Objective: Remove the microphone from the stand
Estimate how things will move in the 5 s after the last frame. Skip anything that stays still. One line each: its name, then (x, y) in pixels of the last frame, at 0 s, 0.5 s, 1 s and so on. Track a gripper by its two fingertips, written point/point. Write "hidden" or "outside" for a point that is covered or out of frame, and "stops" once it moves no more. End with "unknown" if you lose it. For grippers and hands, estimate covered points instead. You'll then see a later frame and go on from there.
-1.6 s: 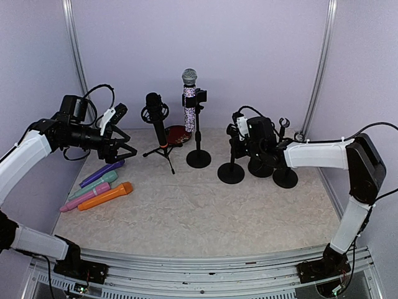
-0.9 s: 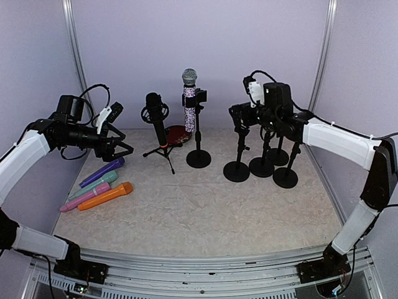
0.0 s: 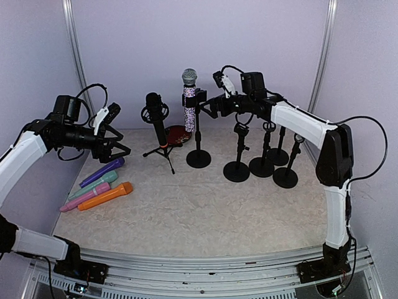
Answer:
glittery microphone with silver head: (190, 100) (190, 100) (190, 100) (185, 101) (193, 113) (184, 125) (174, 138) (176, 143) (177, 144) (180, 140) (181, 141)
black round-base stand with wide clamp: (198, 131) (198, 131) (198, 131) (197, 132) (201, 152) (190, 165) (179, 179) (179, 181) (179, 181) (178, 180) (176, 180)
robot's left gripper: (122, 137)/(129, 151) (122, 138)/(129, 152) (120, 138)/(127, 152) (119, 138)/(126, 153) (119, 140)/(126, 155) (124, 144)/(129, 161) (135, 147)/(138, 165) (138, 142)/(142, 159) (139, 142)/(143, 159) (144, 137)/(147, 156) (155, 129)/(153, 152)
robot's right gripper: (200, 108)/(215, 101) (183, 82)/(201, 73) (180, 92)/(193, 84) (178, 92)/(185, 87) (182, 103)/(187, 97) (171, 117)/(171, 111) (166, 130)/(162, 118) (175, 133)/(192, 117) (169, 126)/(179, 121) (171, 130)/(177, 122) (171, 133)/(172, 125)

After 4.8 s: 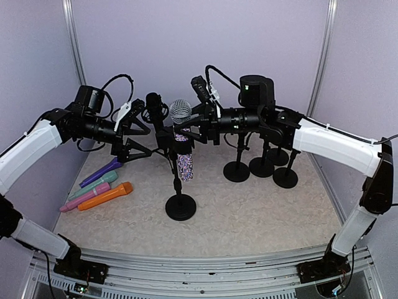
glittery microphone with silver head: (183, 139) (177, 145) (175, 142) (197, 101) (198, 93) (173, 101) (158, 101) (156, 104) (134, 107) (135, 99) (129, 104)
black round-base stand with wide clamp: (177, 178) (173, 184) (173, 185) (173, 184) (171, 182) (165, 182) (162, 185) (160, 185) (152, 187) stops
robot's left gripper: (150, 132)/(151, 154) (163, 133)/(159, 154) (161, 144)/(160, 151) (162, 144)/(160, 152) (158, 132)/(156, 158) (129, 126)/(126, 156) (135, 144)/(134, 169) (132, 139)/(130, 166) (123, 132)/(121, 162) (122, 128)/(119, 158) (119, 122)/(117, 150)
robot's right gripper: (175, 129)/(177, 120) (170, 137)/(170, 128) (169, 136)/(168, 127) (184, 99)/(185, 87) (210, 75)/(211, 63) (151, 99)/(155, 86) (162, 96)/(168, 83) (150, 99)/(155, 86) (128, 102)/(133, 89) (129, 91)/(134, 78) (121, 99)/(126, 86)

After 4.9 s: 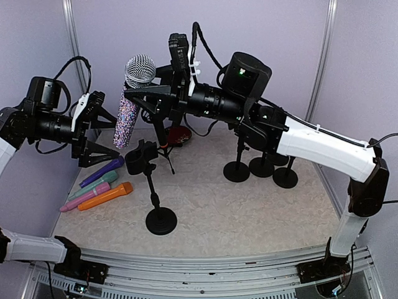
glittery microphone with silver head: (132, 99) (113, 130) (111, 147) (110, 182) (109, 204) stops
black round-base stand with wide clamp: (151, 187) (151, 187) (151, 187) (151, 187) (151, 187) (151, 187) (151, 187) (153, 181) (158, 156) (154, 139) (154, 137)
robot's left gripper: (120, 124)/(118, 154) (117, 125)/(116, 142) (112, 144)/(114, 155) (111, 194)/(114, 202) (110, 200)/(113, 208) (107, 196)/(113, 208) (108, 179)/(116, 195) (110, 175)/(117, 193) (117, 174)/(119, 201) (130, 179)/(128, 202) (137, 185)/(136, 195)
robot's right gripper: (126, 92)/(131, 80) (106, 124)/(110, 113) (117, 136)/(129, 109) (175, 140)/(184, 119) (181, 184)/(187, 170) (156, 203)/(163, 190) (150, 203)/(155, 193) (152, 198)/(155, 194) (153, 163)/(156, 160) (148, 152)/(152, 151) (146, 150)/(150, 149)

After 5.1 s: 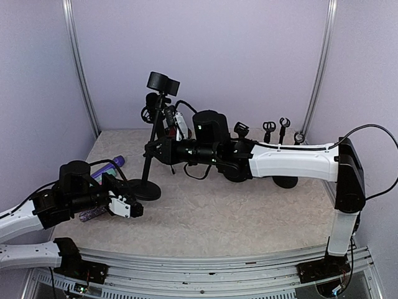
black round-base stand with wide clamp: (154, 136) (146, 125) (139, 116) (142, 119) (142, 118) (144, 115) (145, 110) (141, 113) (142, 125) (141, 127) (162, 137)
robot's left gripper: (138, 185)/(137, 189) (138, 177)/(138, 181) (136, 172)/(138, 176) (137, 171)/(138, 176) (136, 171)/(137, 175) (138, 172)/(139, 176) (139, 167)/(141, 172) (142, 169)/(143, 174) (139, 164)/(140, 169) (137, 163)/(139, 167) (137, 152)/(142, 179)
robot's right gripper: (146, 148)/(150, 148) (144, 139)/(147, 138) (145, 137)/(147, 128) (134, 137)/(151, 128) (136, 138)/(139, 136) (141, 142)/(145, 139) (139, 136)/(138, 132) (146, 144)/(138, 137) (145, 125)/(159, 112) (131, 131)/(145, 122) (141, 138)/(146, 135)

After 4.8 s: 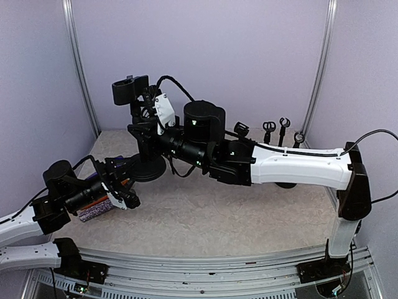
black round-base stand with wide clamp: (139, 128) (212, 155) (254, 161) (258, 168) (261, 175) (261, 174) (264, 167) (265, 157) stops
black round-base stand with ring clip: (264, 153) (264, 153) (264, 153) (264, 153) (264, 153) (264, 153) (264, 153) (263, 145) stops
robot's left gripper: (135, 158)/(139, 172) (131, 149)/(132, 180) (121, 137)/(127, 168) (109, 135)/(119, 160) (110, 134)/(119, 157) (112, 133)/(121, 155) (109, 127)/(119, 150) (108, 126)/(118, 149) (109, 130)/(120, 150) (112, 137)/(122, 155) (107, 137)/(117, 156)
robot's right gripper: (132, 126)/(137, 124) (206, 154)/(211, 151) (252, 156)/(257, 155) (254, 165)/(262, 163) (246, 175)/(270, 172) (253, 211)/(274, 211) (254, 197)/(272, 199) (255, 184)/(271, 186) (245, 185)/(266, 185) (171, 140)/(192, 139) (149, 123)/(162, 128)

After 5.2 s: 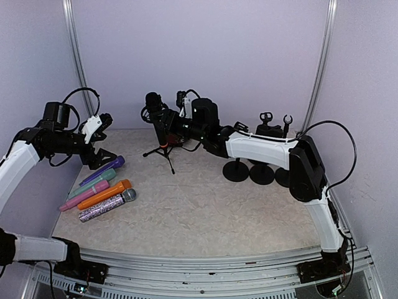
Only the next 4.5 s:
black microphone with orange ring: (157, 119) (154, 119) (161, 125) (178, 135) (190, 144) (194, 148) stops
black tripod stand with shock mount: (159, 136) (157, 136) (163, 140) (183, 152) (193, 162) (194, 166) (195, 167) (195, 167) (194, 168) (191, 170)
robot's left gripper: (106, 138)/(115, 157) (105, 139)/(114, 160) (104, 139)/(114, 160) (109, 141)/(118, 163) (131, 144)/(137, 169) (141, 134)/(147, 160) (168, 112)/(172, 136) (195, 125)/(197, 140) (196, 130)/(197, 137) (192, 126)/(192, 133)
robot's right gripper: (151, 117)/(160, 123) (154, 121)/(156, 123) (161, 130)/(163, 132) (181, 139)/(182, 141) (193, 147)/(194, 149) (198, 139)/(201, 154) (214, 130)/(228, 140) (215, 132)/(230, 136) (206, 132)/(220, 134) (202, 137)/(217, 137)

